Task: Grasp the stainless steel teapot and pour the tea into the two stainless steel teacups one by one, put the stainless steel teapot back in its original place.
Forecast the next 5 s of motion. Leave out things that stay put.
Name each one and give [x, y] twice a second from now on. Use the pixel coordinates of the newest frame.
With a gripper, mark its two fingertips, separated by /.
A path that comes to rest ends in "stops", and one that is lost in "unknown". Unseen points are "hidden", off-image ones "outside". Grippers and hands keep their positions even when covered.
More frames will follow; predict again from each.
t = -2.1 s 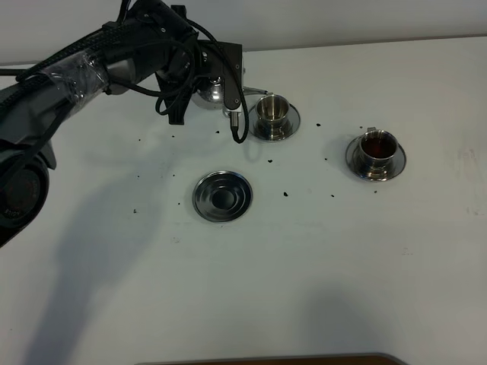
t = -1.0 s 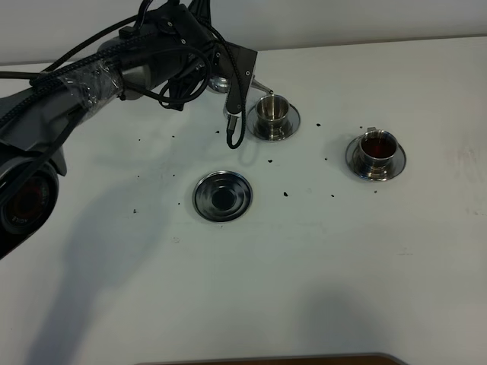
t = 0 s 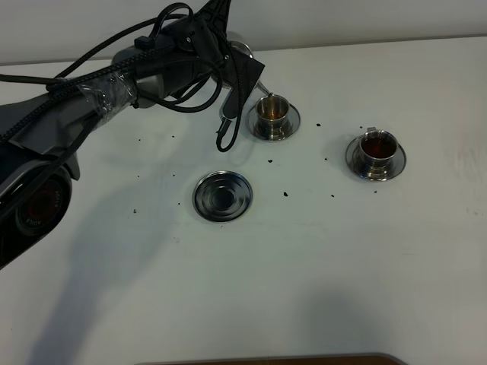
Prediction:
black robot gripper: [207, 41]/[212, 33] [209, 37]/[214, 29] [210, 35]/[215, 27] [211, 34]/[216, 27] [211, 34]/[216, 27] [212, 33]/[217, 27] [212, 33]/[218, 26] [214, 31]/[219, 25] [209, 37]/[214, 29] [201, 46]/[205, 37] [197, 55]/[199, 47]

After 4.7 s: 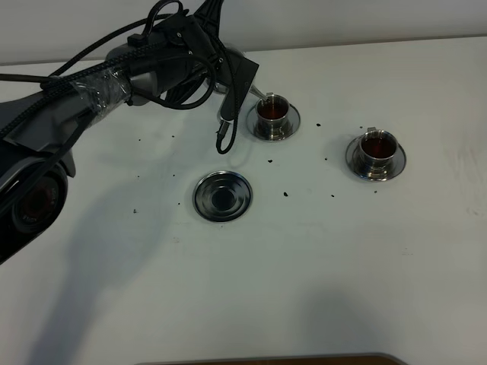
stainless steel teapot: [220, 63] [224, 62] [226, 67] [230, 87] [233, 110] [230, 129] [232, 143] [226, 163] [222, 169] [221, 173] [223, 176]
black robot gripper: [199, 49]/[202, 40] [196, 59]/[198, 50] [197, 76]/[195, 68] [204, 107]/[198, 100] [209, 135]/[202, 128] [207, 157]/[200, 150] [209, 173]/[201, 166] [203, 193]/[195, 187] [200, 198]/[192, 192] [199, 201]/[191, 195] [201, 204]/[191, 197]

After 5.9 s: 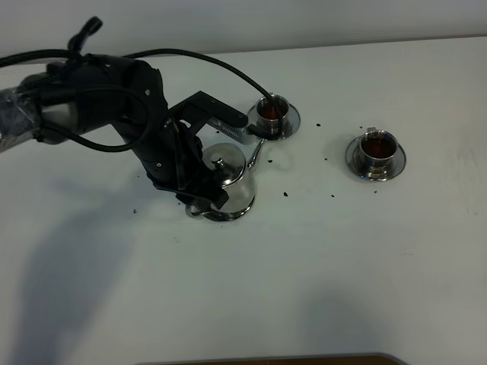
black robot gripper: [204, 208]/[192, 200] [182, 220]/[154, 235] [101, 338]/[74, 337] outside outside outside outside outside outside outside outside

